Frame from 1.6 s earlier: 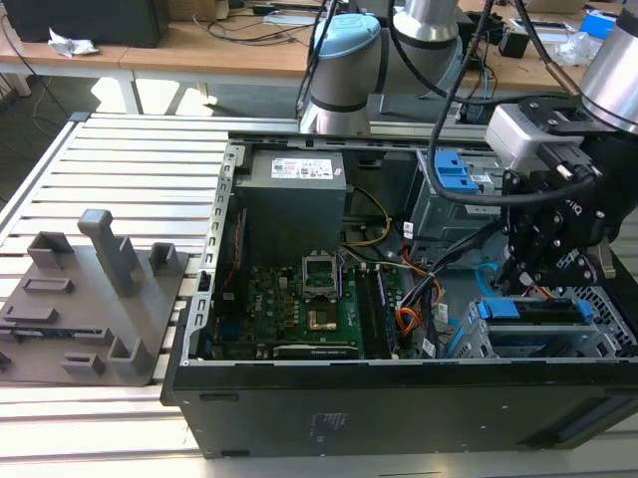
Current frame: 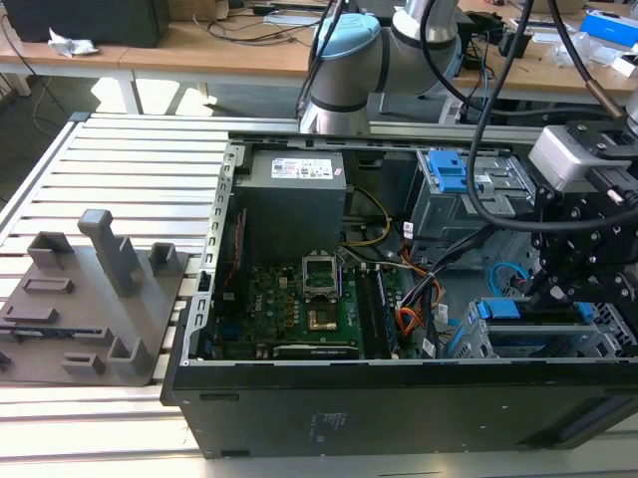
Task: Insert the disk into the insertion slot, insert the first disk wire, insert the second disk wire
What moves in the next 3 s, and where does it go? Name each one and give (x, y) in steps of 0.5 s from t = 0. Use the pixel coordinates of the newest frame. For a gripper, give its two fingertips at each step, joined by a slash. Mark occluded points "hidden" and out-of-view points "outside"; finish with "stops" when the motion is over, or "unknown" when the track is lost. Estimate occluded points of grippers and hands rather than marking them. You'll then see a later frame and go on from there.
gripper: (541, 293)/(545, 299) (541, 295)/(544, 300) (540, 298)/(543, 303) (540, 299)/(543, 305) (541, 291)/(549, 303) (557, 279)/(557, 280) (562, 272)/(562, 273)

